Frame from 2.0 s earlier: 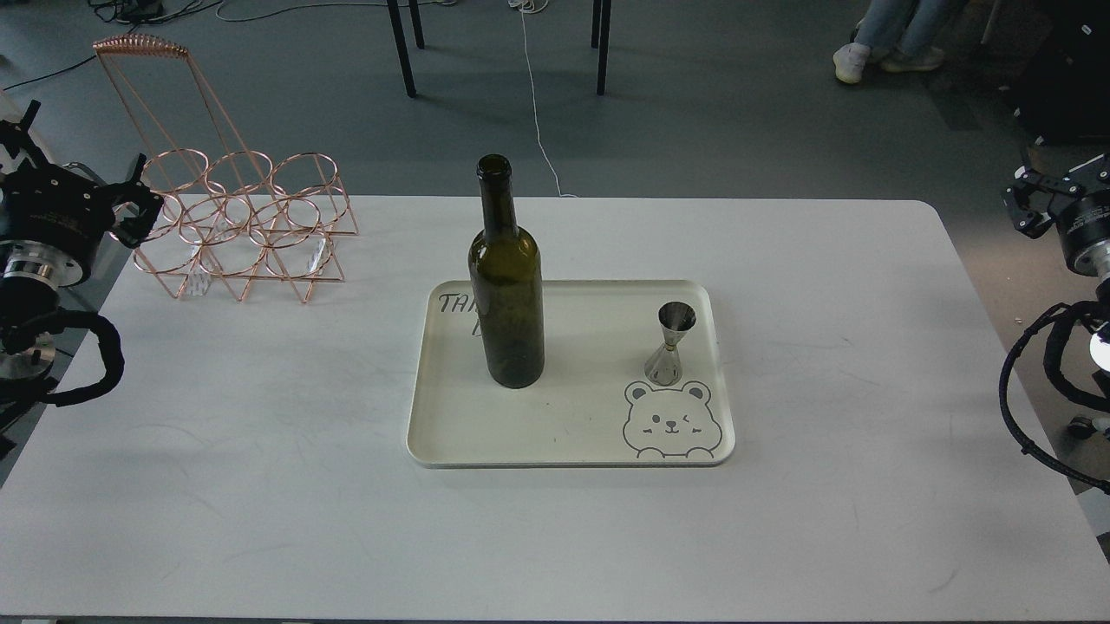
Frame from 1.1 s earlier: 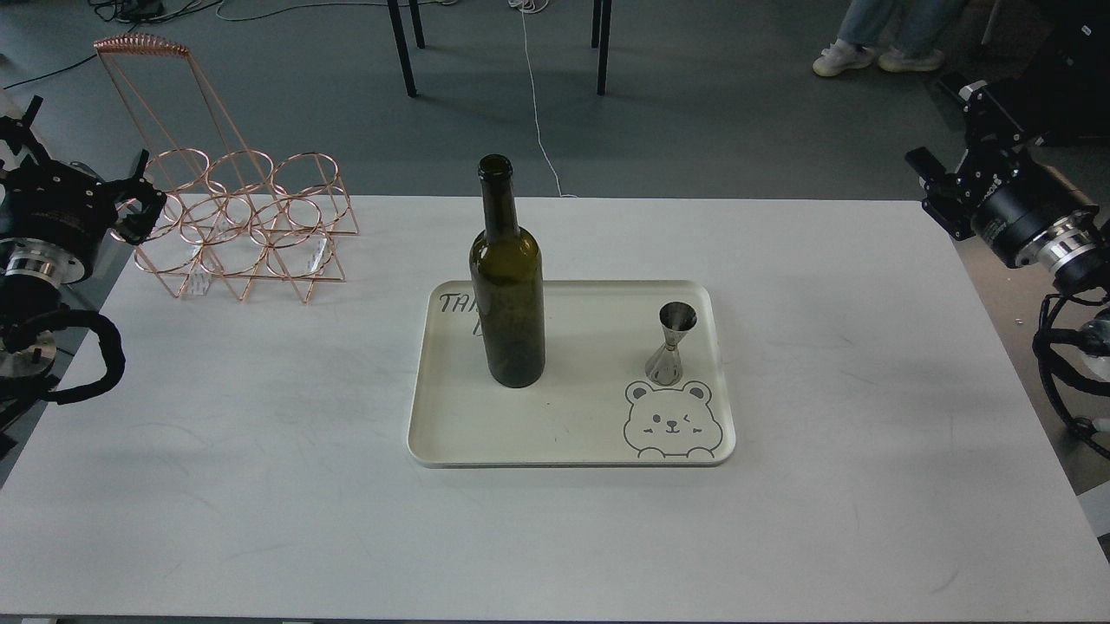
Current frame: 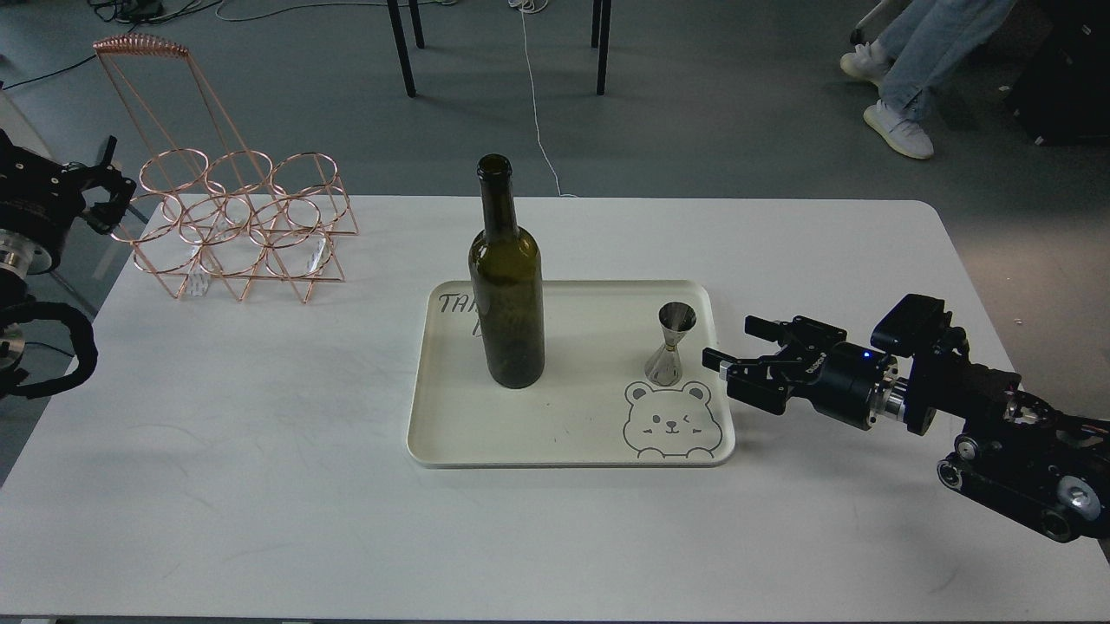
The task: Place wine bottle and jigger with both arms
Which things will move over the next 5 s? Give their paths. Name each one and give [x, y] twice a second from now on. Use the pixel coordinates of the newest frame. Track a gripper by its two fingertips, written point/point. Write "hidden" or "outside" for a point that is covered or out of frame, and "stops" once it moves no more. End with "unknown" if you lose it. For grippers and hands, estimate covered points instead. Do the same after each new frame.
steel jigger: [669, 343] [669, 343] [664, 350] [722, 300] [876, 298] [882, 317] [873, 329] stops
robot's left gripper: outside/[100, 137] outside/[101, 136] outside/[91, 133] outside/[75, 122] outside/[75, 113] outside/[76, 113] outside/[71, 112] outside/[49, 97] outside/[48, 88] outside/[109, 76] [326, 85]/[295, 108]
robot's right gripper: [705, 357]/[741, 330] [651, 355]/[679, 329] [638, 346]/[643, 341] [688, 290]/[692, 287] [849, 264]/[854, 262] [851, 298]/[863, 294] [841, 314]/[865, 305] [861, 337]/[915, 317] [988, 206]/[1050, 206] [966, 4]/[991, 51] outside/[1022, 42]

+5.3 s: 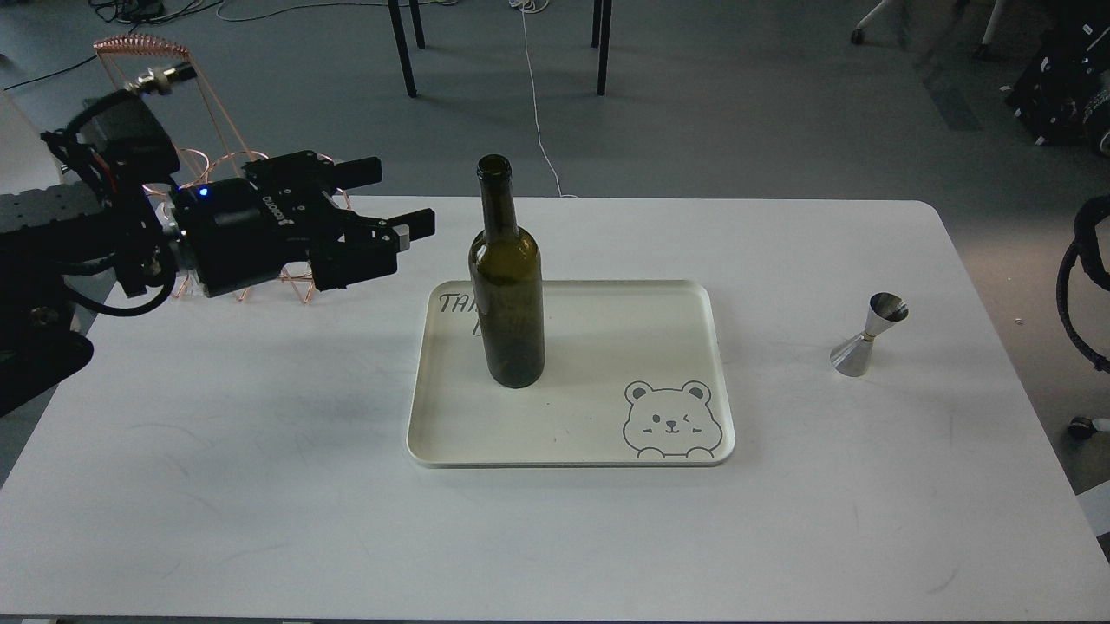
dark green wine bottle: [508, 289] [508, 289] [505, 282] [441, 242] [327, 178] [236, 129] [251, 152] [263, 172] [267, 179] [269, 185] [271, 188]
robot's left gripper: [427, 208]/[377, 165] [530, 232]/[486, 181] [532, 198]/[523, 189] [429, 53]/[420, 46] outside outside [241, 29]/[226, 23] [263, 57]/[232, 48] [258, 65]/[209, 52] [267, 84]/[211, 71] [254, 75]/[245, 73]

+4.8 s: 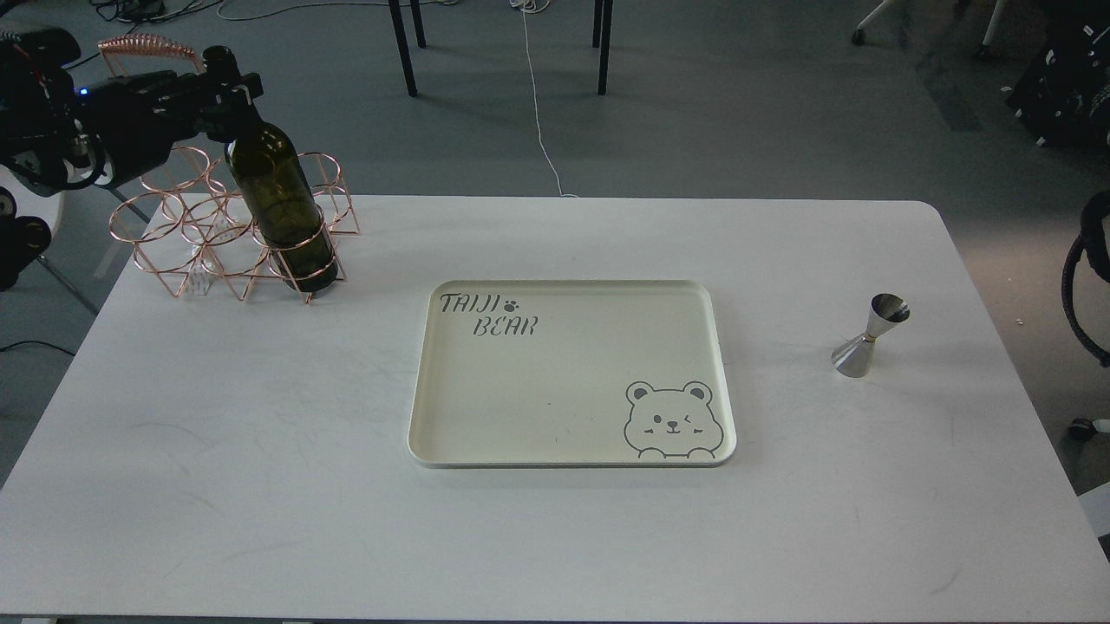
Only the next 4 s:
robot's left gripper: [258, 77]/[240, 73] [263, 75]/[231, 68] [259, 67]/[237, 63] [250, 67]/[241, 65] [270, 74]/[219, 63] [224, 3]/[170, 23] outside outside/[73, 79] [12, 87]/[113, 129]
robot's right gripper: outside/[1057, 19] outside/[1055, 19] outside/[1056, 18] outside/[1054, 18] outside/[1056, 17] outside/[1057, 17] outside/[1092, 19] outside/[1076, 86] outside/[1045, 147]

